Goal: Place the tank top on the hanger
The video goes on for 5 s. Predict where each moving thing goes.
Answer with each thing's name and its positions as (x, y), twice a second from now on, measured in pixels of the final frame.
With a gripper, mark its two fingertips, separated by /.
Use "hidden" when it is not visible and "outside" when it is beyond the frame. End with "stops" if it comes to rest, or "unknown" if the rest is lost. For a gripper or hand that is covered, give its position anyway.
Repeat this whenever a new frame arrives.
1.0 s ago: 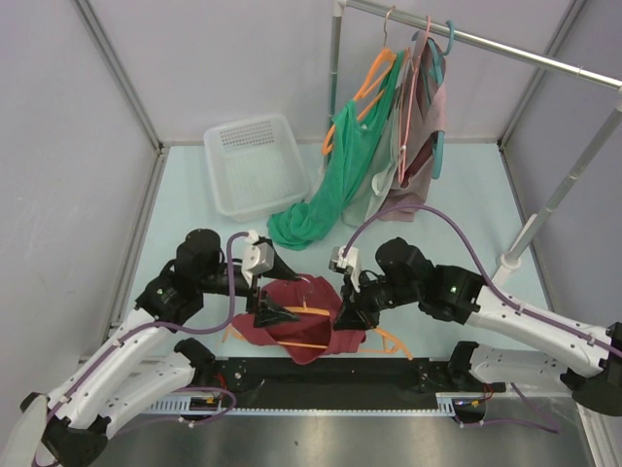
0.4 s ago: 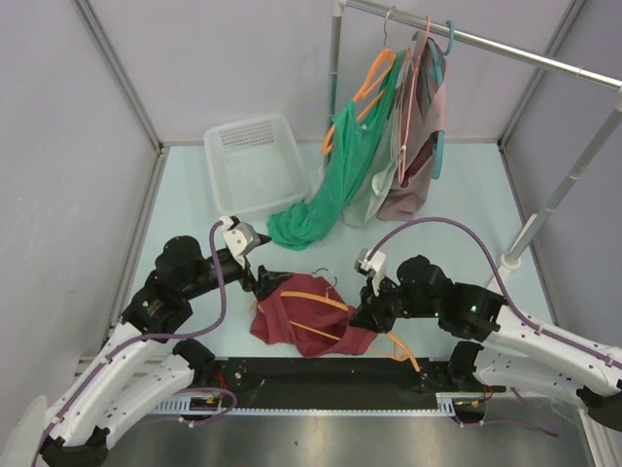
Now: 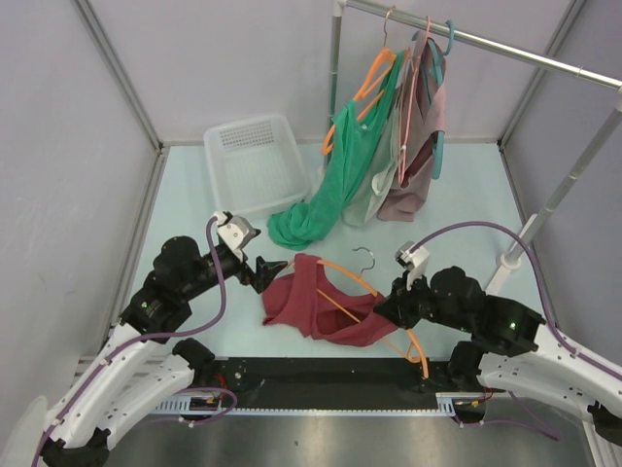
maroon tank top: (326, 306) (363, 292) (402, 281) (434, 265) (443, 244) (438, 241) (445, 235) (451, 242) (455, 236) (462, 201) (469, 175)
light orange hanger with metal hook: (361, 304) (405, 288) (445, 274) (473, 256) (478, 236) (471, 233) (475, 223) (487, 224) (496, 215) (501, 181) (506, 148)
robot's right gripper: (376, 306)/(378, 305) (419, 290)/(422, 289) (455, 286)/(458, 285) (487, 265)/(491, 265) (489, 236)/(493, 236) (475, 241)/(478, 241) (478, 229)/(482, 230) (488, 223)/(492, 224) (495, 210)/(499, 211) (508, 190)/(513, 190) (508, 139)/(513, 139)

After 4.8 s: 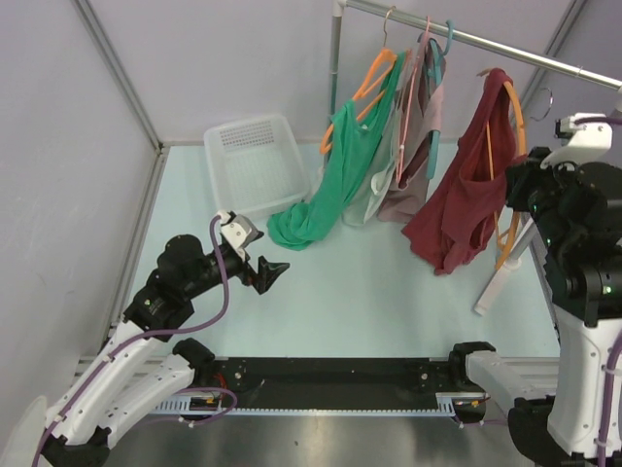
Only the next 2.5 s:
maroon tank top: (470, 185) (468, 164) (469, 166) (473, 172) stops
light orange hanger with metal hook: (507, 163) (505, 132) (503, 134) (509, 137) stops
robot's left gripper: (264, 234)/(288, 263) (263, 234)/(287, 263) (260, 233)/(286, 261) (259, 232)/(285, 260) (240, 224)/(271, 242) (217, 217)/(252, 227)
robot's right gripper: (512, 167)/(517, 167) (510, 122)/(514, 122) (508, 128)/(512, 128) (493, 130)/(536, 137) (481, 179)/(527, 179) (427, 227)/(461, 220)

